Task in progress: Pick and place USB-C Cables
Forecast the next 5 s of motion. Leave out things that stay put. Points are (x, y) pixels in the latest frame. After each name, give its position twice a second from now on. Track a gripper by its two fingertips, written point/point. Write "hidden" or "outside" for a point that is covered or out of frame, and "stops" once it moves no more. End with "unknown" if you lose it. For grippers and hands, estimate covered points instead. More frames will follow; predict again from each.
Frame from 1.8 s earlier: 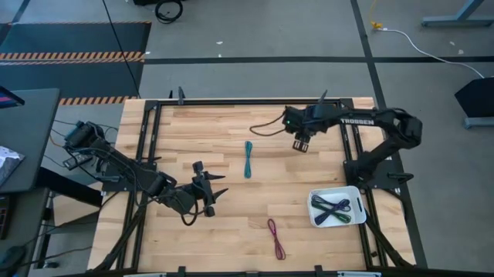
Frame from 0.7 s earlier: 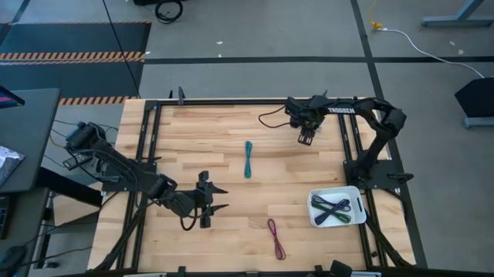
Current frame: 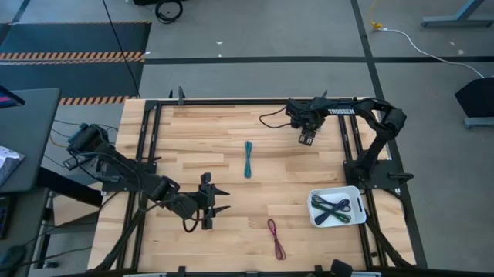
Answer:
robot's right gripper: (310, 132)/(312, 125) (309, 129)/(309, 129) (309, 131)/(311, 127) (312, 127)/(312, 126) (309, 126)/(309, 126) (303, 126)/(304, 121) (307, 129)/(311, 120) (311, 128)/(315, 121) (311, 127)/(315, 120) (315, 126)/(316, 125) (314, 136)/(315, 135)

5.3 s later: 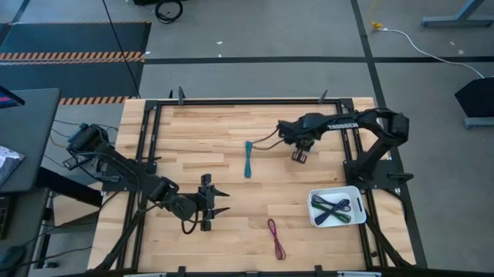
robot's left gripper: (230, 196)/(230, 207) (230, 197)/(229, 209) (230, 198)/(229, 210) (230, 198)/(229, 210) (230, 198)/(229, 210) (230, 198)/(229, 210) (229, 195)/(229, 207) (231, 159)/(236, 168) (231, 149)/(236, 156) (242, 154)/(247, 162) (247, 154)/(252, 160)
robot's right gripper: (303, 146)/(304, 145) (303, 178)/(304, 177) (326, 200)/(326, 199) (335, 207)/(337, 202) (324, 203)/(327, 192) (324, 204)/(327, 194) (286, 210)/(287, 200) (289, 201)/(291, 191) stops

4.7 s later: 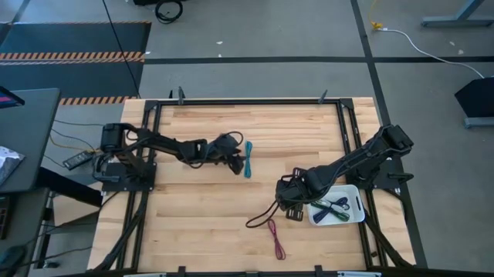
teal coiled cable: (248, 159) (248, 159) (245, 161) (241, 163) (244, 165) (248, 174) (249, 185) (249, 188) (249, 189) (253, 188) (266, 186)
robot's left gripper: (241, 152)/(247, 159) (249, 156)/(255, 162) (245, 153)/(250, 160) (238, 157)/(244, 164) (240, 164)/(242, 168) (246, 175)/(247, 177) (239, 184)/(240, 185) (239, 187)/(239, 189) (239, 187)/(240, 189) (239, 189)/(239, 191) (234, 183)/(236, 191)
robot's right gripper: (289, 203)/(291, 193) (290, 204)/(291, 194) (291, 207)/(292, 197) (290, 208)/(291, 197) (289, 206)/(290, 196) (282, 192)/(283, 181) (256, 191)/(257, 180) (254, 191)/(254, 180) (253, 187)/(254, 181) (253, 187)/(253, 186) (257, 189)/(257, 188)

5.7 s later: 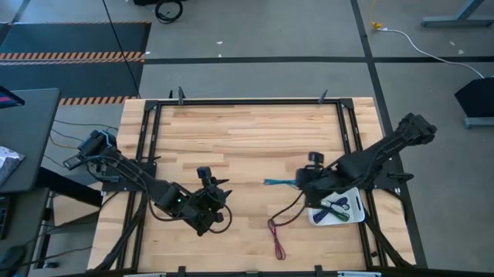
teal coiled cable: (283, 182) (309, 189) (329, 194) (323, 195) (319, 196) (320, 196) (323, 196) stops
robot's left gripper: (228, 179)/(231, 190) (228, 179)/(231, 190) (228, 179)/(231, 190) (228, 179)/(231, 190) (228, 179)/(231, 189) (228, 179)/(230, 189) (228, 179)/(230, 189) (228, 179)/(230, 189) (232, 190)/(232, 200) (230, 190)/(229, 199) (229, 188)/(227, 196)
robot's right gripper: (299, 181)/(299, 181) (337, 190)/(338, 190) (348, 204)/(348, 204) (340, 219)/(341, 215) (337, 211)/(338, 206) (346, 202)/(346, 199) (348, 207)/(352, 200) (335, 208)/(339, 199) (297, 233)/(300, 224) (275, 248)/(280, 238) (271, 240)/(277, 229)

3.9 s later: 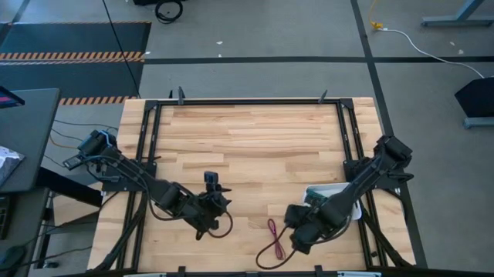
pink coiled cable: (276, 239) (276, 239) (276, 239) (276, 239) hidden hidden hidden (333, 206) (333, 206) hidden hidden
robot's right gripper: (297, 231)/(300, 222) (281, 245)/(285, 236) (272, 240)/(277, 229) (273, 236)/(278, 227) (277, 227)/(277, 226) (282, 218)/(282, 218) (314, 209)/(314, 208) (336, 209)/(336, 208) (333, 206)/(334, 201) (328, 203)/(330, 193) (296, 205)/(300, 196)

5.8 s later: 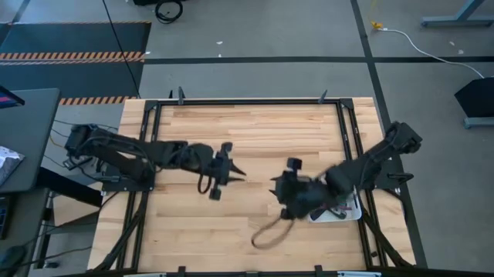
teal coiled cable: (326, 199) (326, 199) (326, 199) (326, 199) (326, 199) (326, 199) (322, 198) (298, 191) (265, 180) (247, 171) (246, 163)
pink coiled cable: (333, 206) (333, 206) (333, 206) (333, 206) (333, 206) (333, 206) (327, 206) (301, 198) (266, 186) (248, 176) (247, 168)
white coiled cable: (329, 206) (329, 206) (329, 206) (329, 206) (329, 206) (329, 206) (324, 206) (299, 199) (265, 187) (247, 177) (245, 169)
white plastic basket: (332, 202) (332, 202) (332, 202) (332, 202) (332, 202) (332, 202) (327, 202) (302, 195) (267, 184) (248, 173) (246, 166)
robot's left gripper: (246, 178)/(244, 183) (238, 152)/(238, 155) (217, 151)/(217, 153) (203, 156)/(203, 158) (203, 157)/(203, 158) (203, 158)/(203, 159) (203, 158)/(203, 159) (203, 158)/(203, 159) (203, 158)/(203, 159) (203, 162)/(203, 164) (203, 162)/(203, 164)
robot's right gripper: (270, 190)/(272, 180) (275, 163)/(275, 155) (290, 167)/(290, 164) (304, 188)/(305, 182) (317, 186)/(318, 179) (321, 188)/(321, 182) (321, 186)/(321, 184) (295, 181)/(295, 181) (258, 169)/(258, 169) (241, 159)/(241, 159) (242, 150)/(242, 150)

